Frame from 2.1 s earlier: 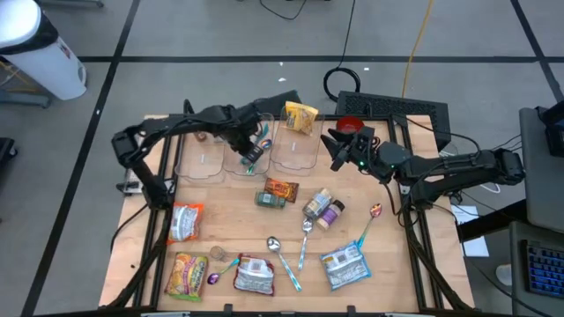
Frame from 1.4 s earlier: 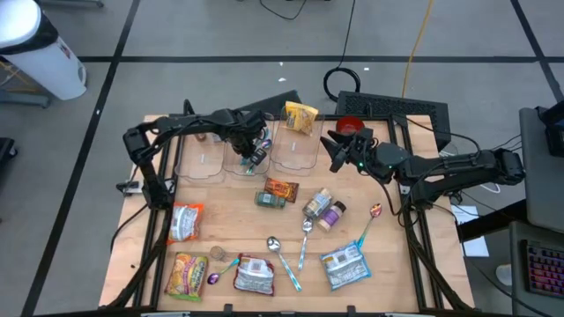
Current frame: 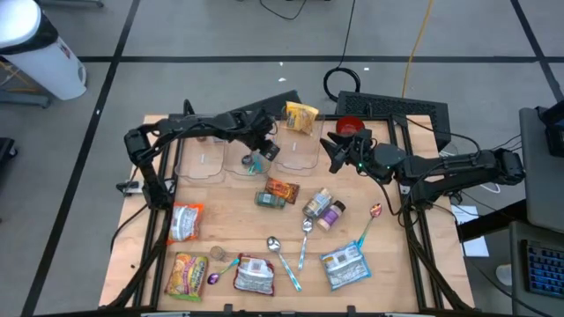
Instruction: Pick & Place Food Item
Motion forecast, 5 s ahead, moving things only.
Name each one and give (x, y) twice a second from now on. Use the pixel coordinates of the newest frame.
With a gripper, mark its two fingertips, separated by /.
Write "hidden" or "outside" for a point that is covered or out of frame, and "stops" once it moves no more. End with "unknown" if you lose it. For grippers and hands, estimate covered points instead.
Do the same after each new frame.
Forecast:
robot's left gripper: (267, 146)/(272, 150) (274, 146)/(278, 149) (251, 120)/(251, 127) (195, 127)/(193, 136) (187, 129)/(184, 138) stops
robot's right gripper: (321, 139)/(327, 134) (321, 139)/(327, 134) (321, 139)/(327, 134) (318, 140)/(325, 135) (316, 141)/(323, 136) (312, 148)/(318, 142) (314, 177)/(316, 166) (349, 183)/(351, 171) (365, 191)/(369, 181) (377, 208)/(382, 199) (381, 215)/(385, 207)

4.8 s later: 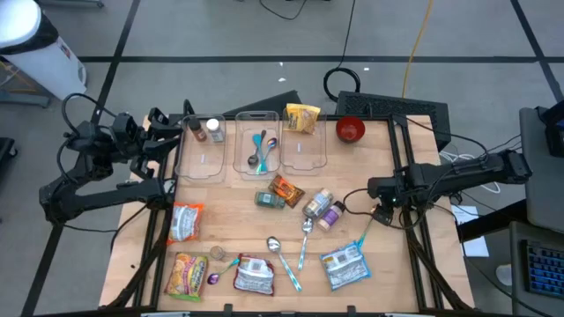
iridescent spoon: (369, 224) (369, 224) (369, 225) (365, 225) (361, 225) (355, 224) (339, 210) (328, 192) (319, 177) (312, 168) (309, 164)
robot's left gripper: (187, 129)/(184, 138) (187, 129)/(184, 138) (187, 129)/(184, 138) (187, 129)/(184, 138) (187, 129)/(184, 138) (179, 124)/(176, 134) (166, 117)/(162, 127) (190, 103)/(186, 113) (251, 105)/(249, 110) (289, 131)/(290, 137) (299, 140)/(301, 146)
robot's right gripper: (380, 215)/(384, 206) (379, 213)/(383, 206) (374, 213)/(378, 207) (372, 211)/(372, 210) (362, 210)/(362, 210) (351, 206)/(351, 206) (338, 192)/(338, 192) (329, 171)/(329, 171) (327, 155)/(327, 155) (315, 147)/(315, 147) (313, 142)/(313, 142)

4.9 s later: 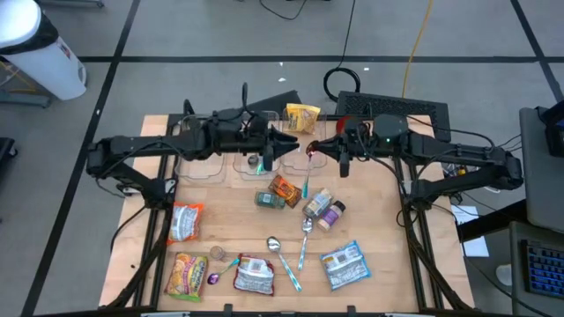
iridescent spoon: (309, 166) (307, 157) (306, 153) (305, 151) (294, 142) (280, 131) (269, 128) (264, 143) (260, 156) stops
robot's left gripper: (298, 139)/(299, 145) (302, 147)/(304, 153) (307, 151)/(309, 157) (310, 156)/(310, 156) (309, 155)/(309, 155) (306, 148)/(306, 148) (253, 134)/(253, 134) (255, 146)/(255, 146) (258, 155)/(258, 155) (260, 152)/(264, 153) (263, 144)/(268, 145)
robot's right gripper: (314, 145)/(314, 145) (314, 134)/(314, 134) (314, 130)/(314, 130) (314, 130)/(314, 130) (315, 129)/(315, 129) (319, 125)/(321, 119) (332, 129)/(335, 123) (322, 149)/(323, 145) (320, 168)/(321, 164) stops

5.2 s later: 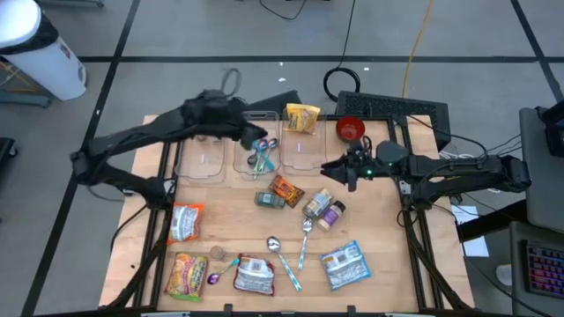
robot's left gripper: (265, 130)/(268, 134) (264, 142)/(263, 151) (270, 147)/(270, 155) (270, 147)/(269, 155) (270, 147)/(269, 155) (270, 147)/(269, 155) (270, 147)/(269, 155) (270, 147)/(269, 155) (270, 147)/(269, 155) (269, 141)/(269, 149) (255, 138)/(254, 145)

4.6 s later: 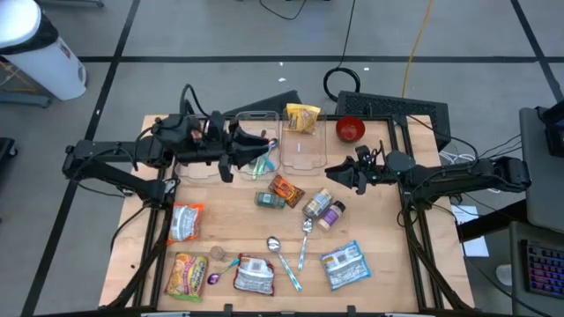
robot's left gripper: (269, 140)/(269, 148) (247, 140)/(247, 147) (256, 172)/(257, 180) (263, 194)/(265, 203) (266, 191)/(268, 200) (268, 182)/(271, 199) (271, 192)/(270, 212) (270, 194)/(268, 213) (269, 187)/(269, 205) (268, 190)/(267, 208) (259, 194)/(259, 211)
robot's right gripper: (326, 174)/(325, 170) (327, 177)/(325, 173) (326, 180)/(322, 171) (320, 185)/(319, 174) (320, 188)/(319, 178) stops

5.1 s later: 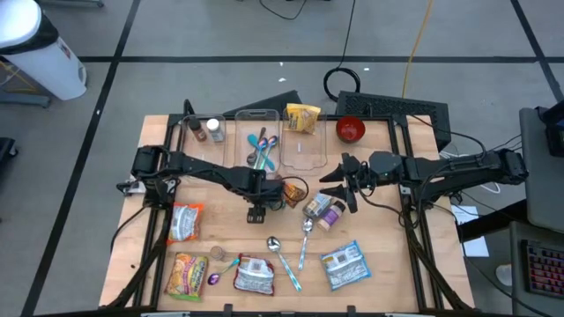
green spice jar: (270, 198) (272, 194) (274, 189) (283, 171) (302, 145) (321, 141) (336, 148) (343, 143) (339, 145) (330, 157) (324, 166)
robot's left gripper: (259, 197)/(259, 212) (257, 204)/(258, 214) (260, 193)/(261, 204) (265, 172)/(267, 184) (282, 134)/(286, 147) (313, 142)/(316, 154) (326, 148)/(328, 160) (331, 145)/(333, 158) (330, 146)/(332, 160) (329, 144)/(332, 167) (325, 147)/(326, 166)
robot's right gripper: (319, 190)/(319, 181) (319, 190)/(319, 181) (319, 190)/(319, 181) (323, 188)/(322, 179) (334, 177)/(331, 168) (331, 173)/(326, 157) (337, 161)/(333, 143) (339, 155)/(335, 143) (335, 156)/(332, 145) (326, 164)/(325, 153) (323, 180)/(321, 169)

